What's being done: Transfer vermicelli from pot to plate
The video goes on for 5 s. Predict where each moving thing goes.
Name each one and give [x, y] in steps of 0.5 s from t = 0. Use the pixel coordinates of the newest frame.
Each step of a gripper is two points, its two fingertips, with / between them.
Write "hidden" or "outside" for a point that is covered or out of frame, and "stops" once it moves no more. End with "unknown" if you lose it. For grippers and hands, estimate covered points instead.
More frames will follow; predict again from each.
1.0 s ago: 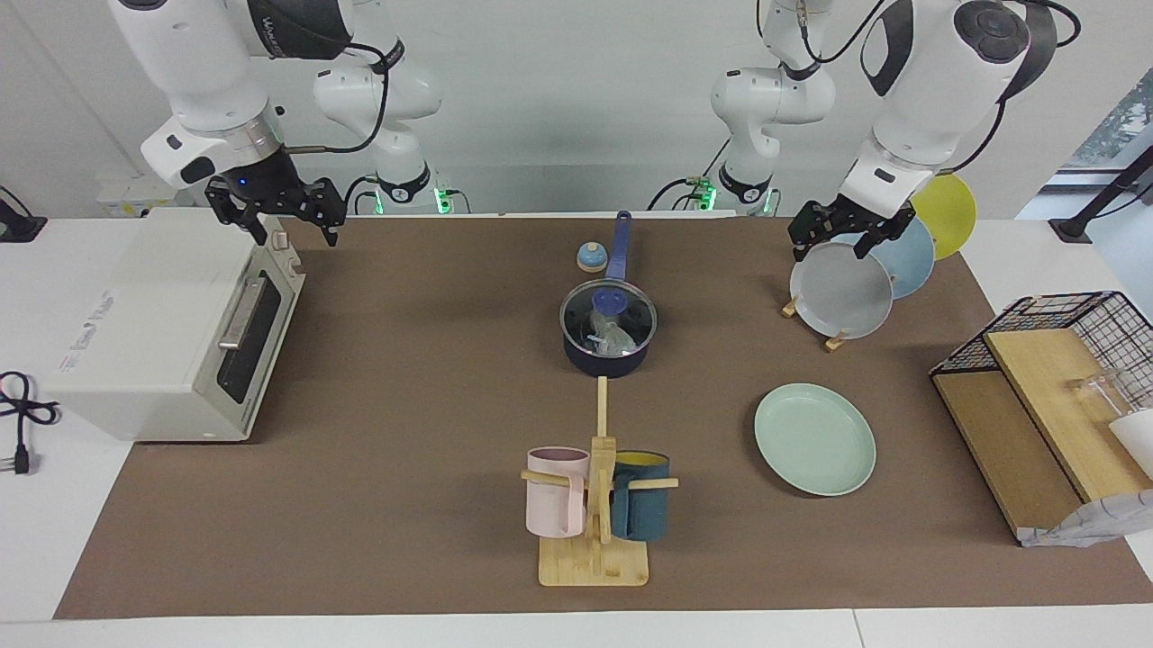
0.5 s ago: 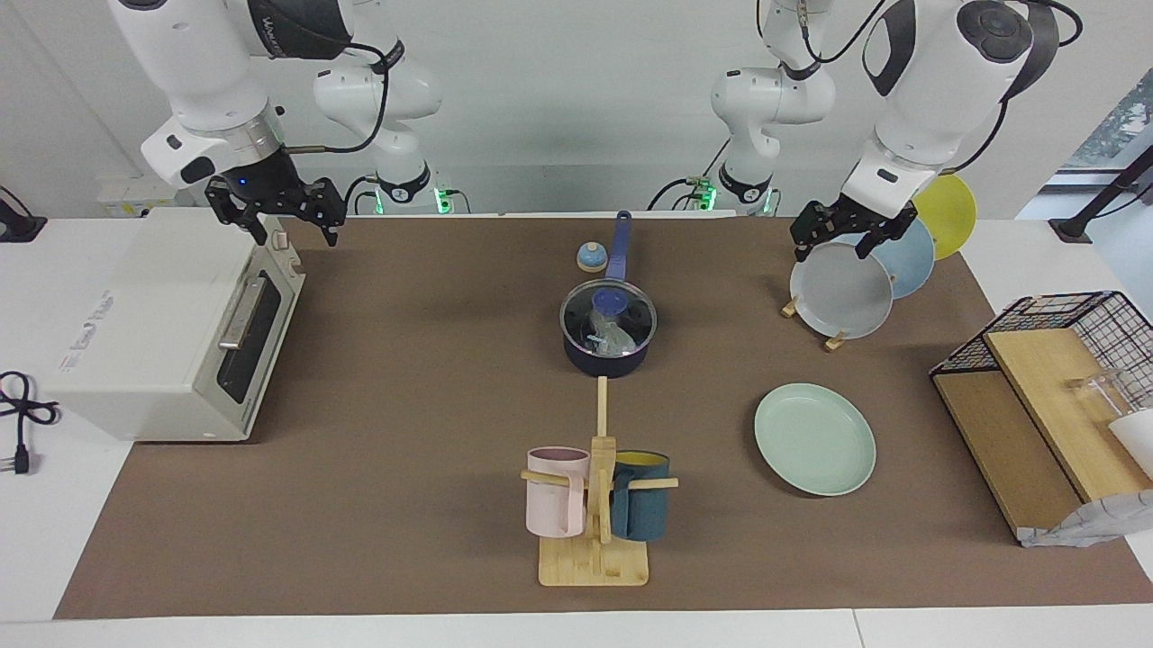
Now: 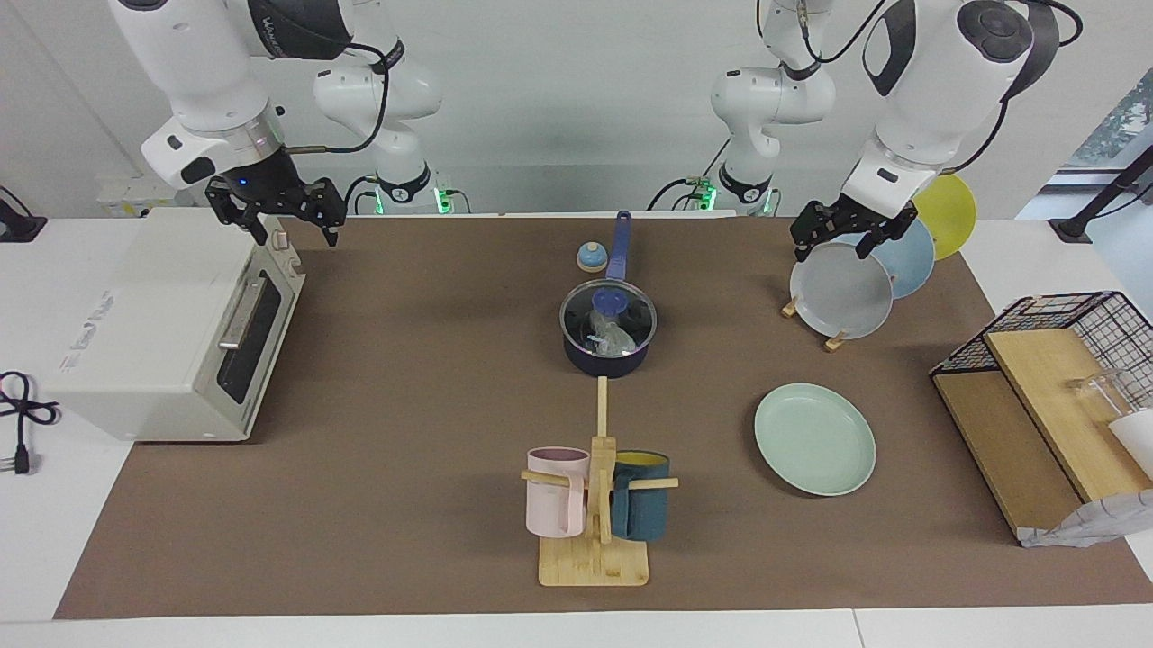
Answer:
glass lid with blue knob: [607, 319] [607, 319] [607, 319] [607, 319] [607, 319] [608, 319] [599, 320] [582, 323] [517, 341] [402, 377] [387, 385]
robot's left gripper: [805, 258]/[861, 254] [808, 259]/[865, 255] [815, 262]/[871, 257] [823, 263]/[878, 257] [824, 263]/[879, 257] [824, 264]/[879, 257] [825, 265]/[880, 259] [824, 265]/[880, 259] [771, 273]/[827, 270] [602, 324]/[652, 323] [590, 333]/[638, 334]
robot's right gripper: [271, 241]/[336, 242] [381, 246]/[444, 242] [531, 287]/[588, 286] [586, 298]/[638, 297] [589, 307]/[638, 307] [590, 309]/[632, 310] [594, 310]/[628, 310] [577, 309]/[612, 309] [467, 339]/[507, 334] [376, 371]/[416, 362] [365, 381]/[402, 372]

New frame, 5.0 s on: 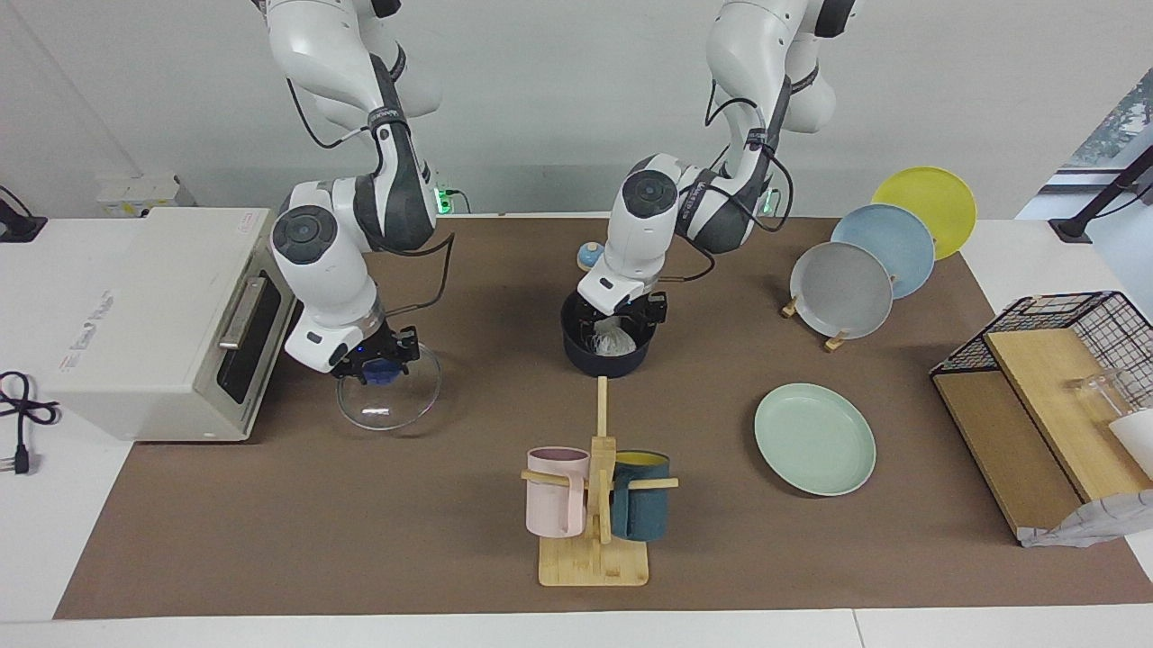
white vermicelli bundle: [611, 331] [611, 331] [613, 333] [636, 324] [768, 333] [831, 391] [818, 446] stops
robot's left gripper: [590, 333]/[638, 334] [584, 339]/[629, 340] [607, 346]/[619, 346] [637, 307]/[648, 306] [786, 336]/[796, 335] [836, 424]/[846, 423] [821, 440]/[833, 440] [833, 392]/[887, 390] [848, 268]/[906, 265] [827, 258]/[883, 254] [833, 250]/[890, 245]
robot's right gripper: [365, 381]/[402, 372] [363, 378]/[398, 370] [361, 378]/[397, 370] [344, 369]/[397, 356] [278, 291]/[341, 280] [260, 255]/[325, 247] [249, 255]/[315, 249] [245, 255]/[312, 249] stops

